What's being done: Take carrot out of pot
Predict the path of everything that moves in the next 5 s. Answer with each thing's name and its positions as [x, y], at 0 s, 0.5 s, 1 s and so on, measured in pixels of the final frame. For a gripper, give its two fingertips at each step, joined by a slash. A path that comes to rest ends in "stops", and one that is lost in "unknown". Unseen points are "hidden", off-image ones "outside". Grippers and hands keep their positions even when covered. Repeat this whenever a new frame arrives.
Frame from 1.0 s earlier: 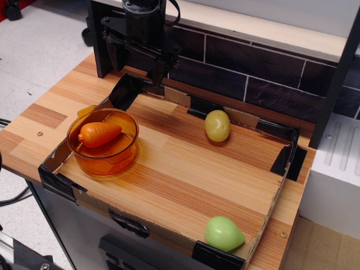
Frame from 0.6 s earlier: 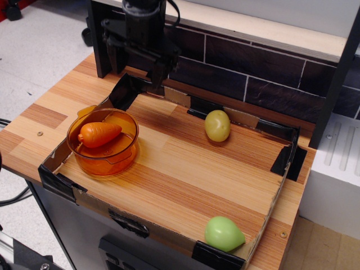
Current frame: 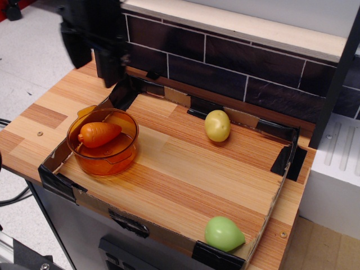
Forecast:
orange toy carrot: [100, 134] [100, 134] [100, 134] [101, 137] [99, 136] [93, 130] [111, 129] [163, 137] [214, 145] [236, 168] [242, 177]
black robot gripper: [79, 67]/[111, 87] [69, 96]/[98, 117] [80, 116]/[106, 138] [86, 129]/[110, 149] [86, 134]/[110, 153] [80, 129]/[103, 147] [96, 130]/[120, 147] [147, 138]/[173, 156] [197, 146]/[226, 165] [217, 167]/[245, 188] [218, 168]/[252, 192]

